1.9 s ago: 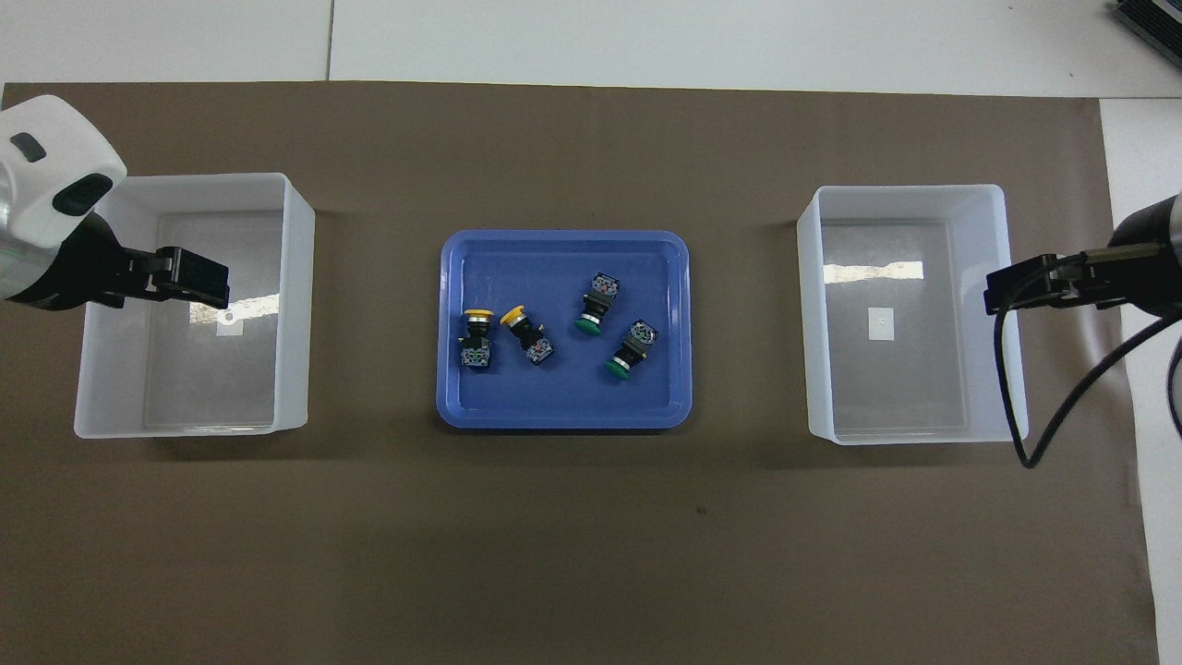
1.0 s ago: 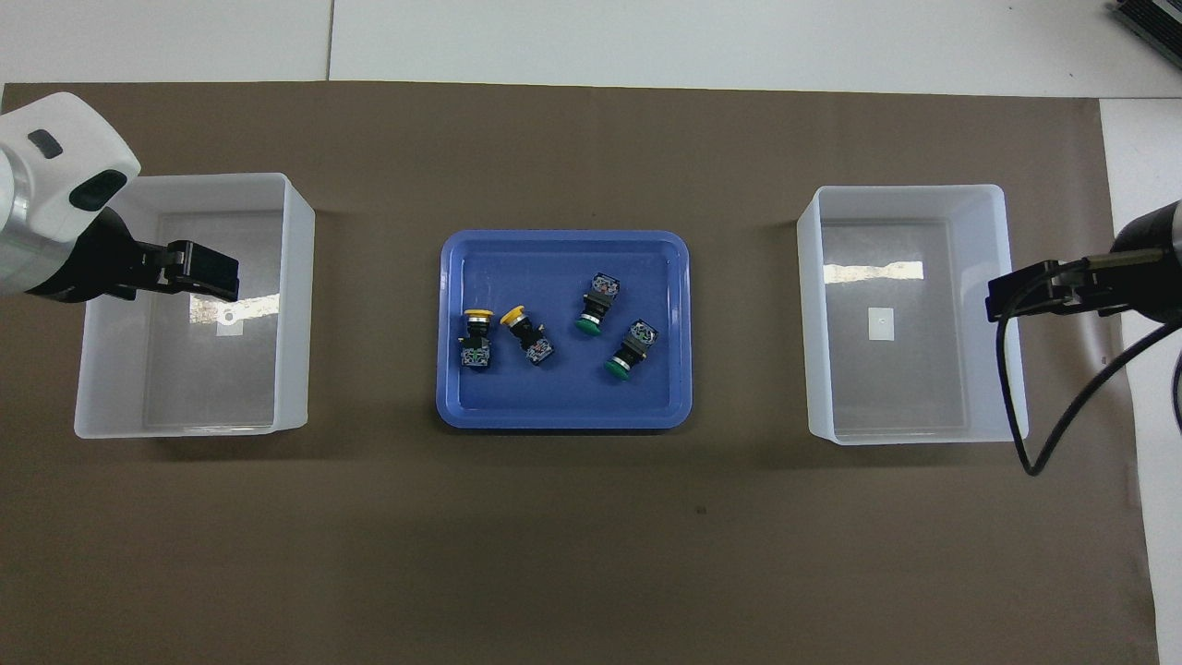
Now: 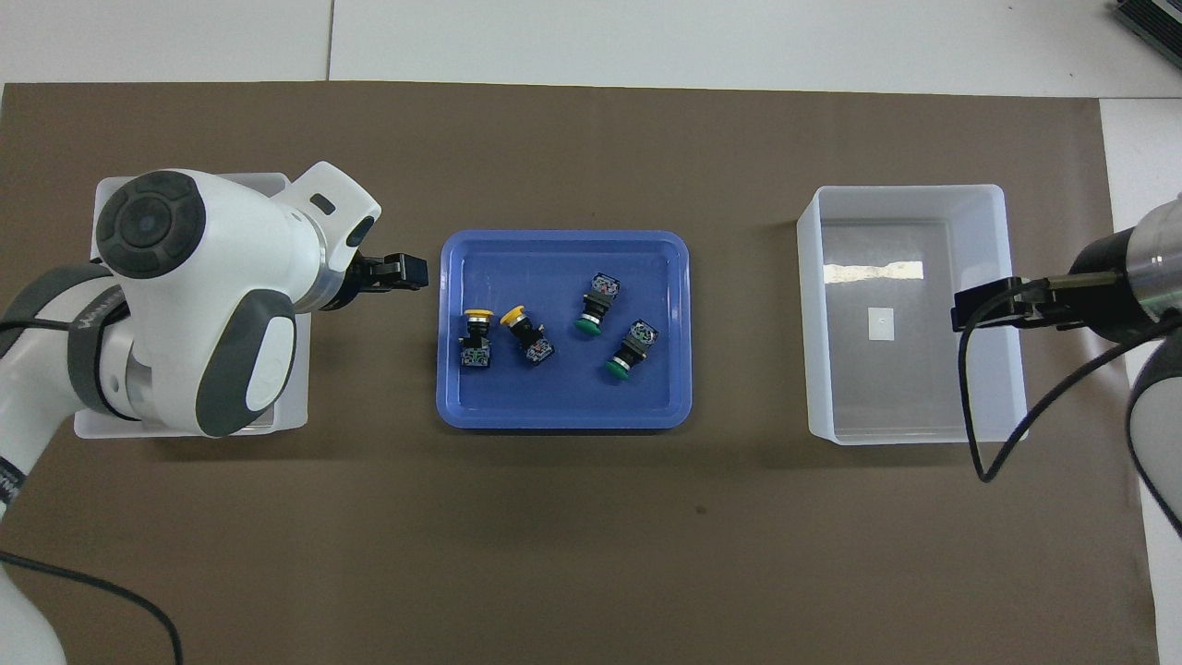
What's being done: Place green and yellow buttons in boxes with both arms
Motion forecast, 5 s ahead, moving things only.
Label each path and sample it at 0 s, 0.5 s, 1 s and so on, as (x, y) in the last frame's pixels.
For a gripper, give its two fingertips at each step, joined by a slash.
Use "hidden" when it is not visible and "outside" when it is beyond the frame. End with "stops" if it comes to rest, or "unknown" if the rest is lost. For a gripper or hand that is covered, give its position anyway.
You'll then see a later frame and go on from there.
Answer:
yellow button: (476, 338) (476, 338) (476, 338) (446, 309) (354, 275) (220, 258) (242, 290) (251, 297) hidden (251, 297) (251, 297)
green button: (632, 349) (632, 349) (632, 349) (632, 349) (632, 349) (632, 349) (630, 343) (661, 312) (811, 272) (916, 269) (907, 288)
robot's left gripper: (409, 276)/(336, 284) (490, 306)/(425, 314) (504, 333)/(455, 338) (493, 332)/(465, 334) (364, 260)/(331, 266) (224, 260)/(192, 264) (255, 290)/(218, 294) (270, 238)/(198, 248) (462, 256)/(401, 290) (538, 292)/(491, 334) (543, 313)/(513, 340)
robot's right gripper: (1058, 317)/(960, 319) (1049, 320)/(952, 318) (883, 319)/(797, 307) (723, 320)/(655, 300) (683, 341)/(626, 313) (660, 362)/(616, 342) (641, 361)/(616, 350) (664, 337)/(640, 325) (838, 281)/(810, 276) (930, 284)/(906, 286) (924, 294)/(897, 297)

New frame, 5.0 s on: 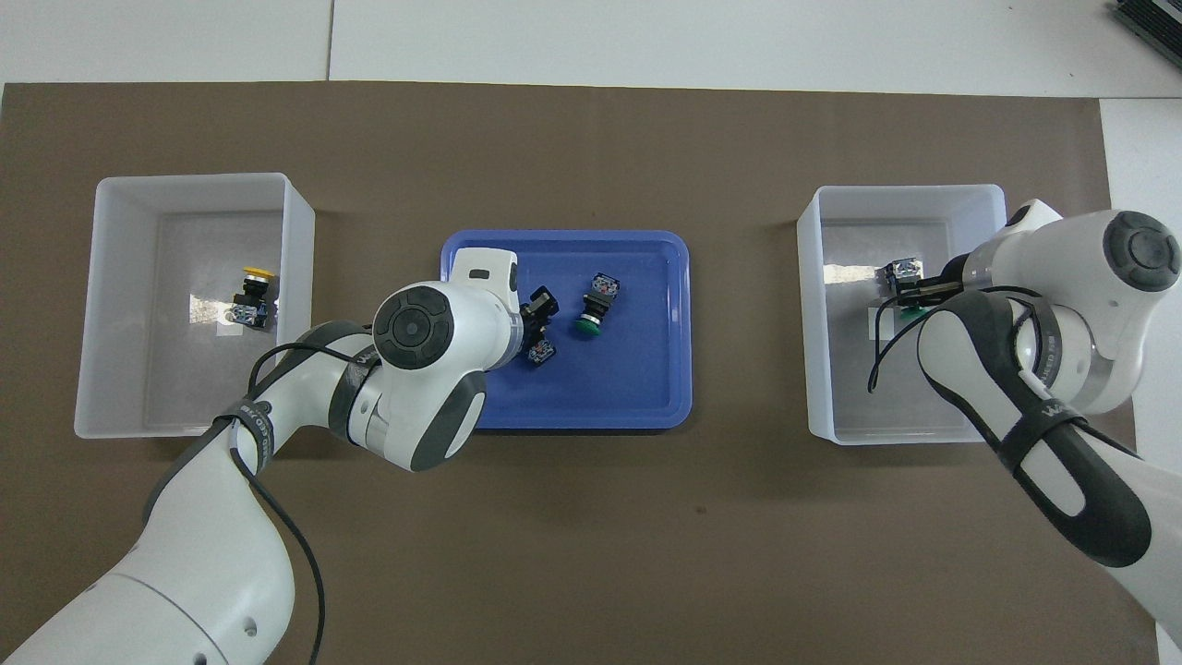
yellow button: (528, 334) (525, 329) (391, 259) (224, 253) (183, 301) (193, 310) stops
green button: (597, 303) (597, 303) (597, 303) (597, 303) (597, 303) (603, 304) (643, 292) (771, 281) (886, 303) (875, 336) (868, 342)
robot's left gripper: (543, 312)/(512, 340) (522, 315)/(518, 318) (392, 245)/(386, 249) (235, 240)/(228, 242) (189, 284)/(183, 285) (208, 290)/(162, 296) (196, 261)/(118, 265) (258, 262)/(171, 258) (229, 297)/(127, 290) (218, 304)/(114, 299) (188, 291)/(88, 294)
robot's right gripper: (924, 294)/(898, 297) (943, 255)/(876, 268) (808, 263)/(738, 257) (673, 297)/(613, 272) (641, 311)/(585, 285) (623, 307)/(595, 294) (639, 291)/(612, 278) (801, 264)/(768, 259) (900, 293)/(870, 297) (889, 328)/(860, 332) (915, 309)/(852, 318)

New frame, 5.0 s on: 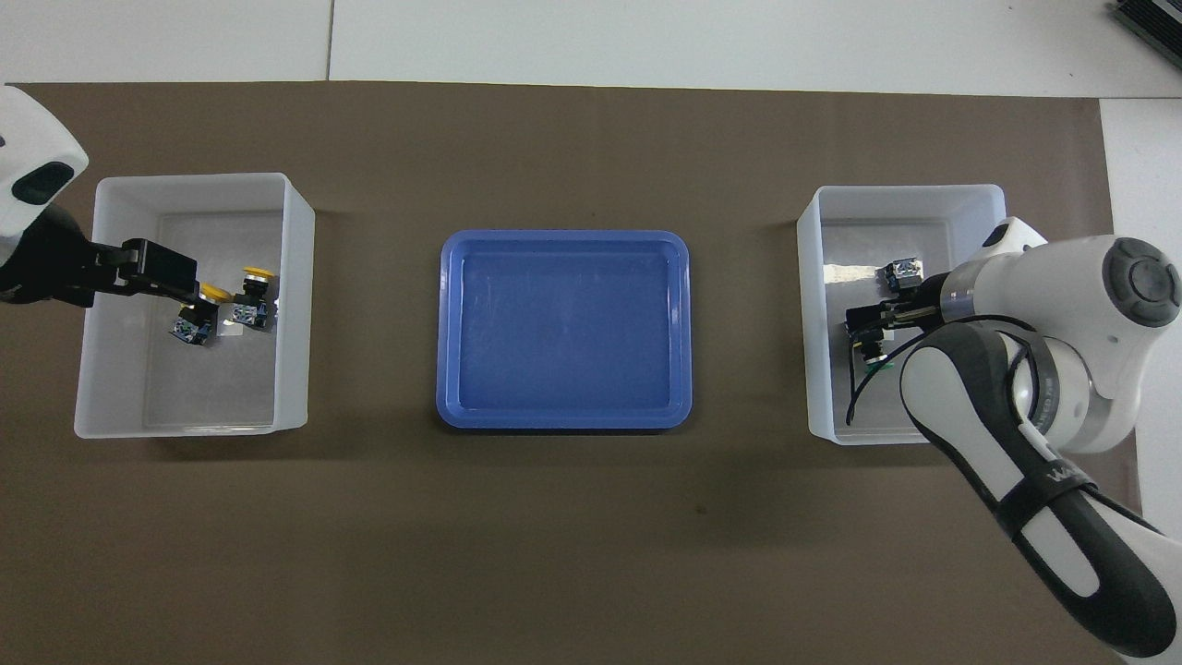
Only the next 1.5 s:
robot's right gripper: (914, 310)/(852, 319) (956, 284)/(881, 285) (984, 289)/(896, 287) (1057, 293)/(957, 293)

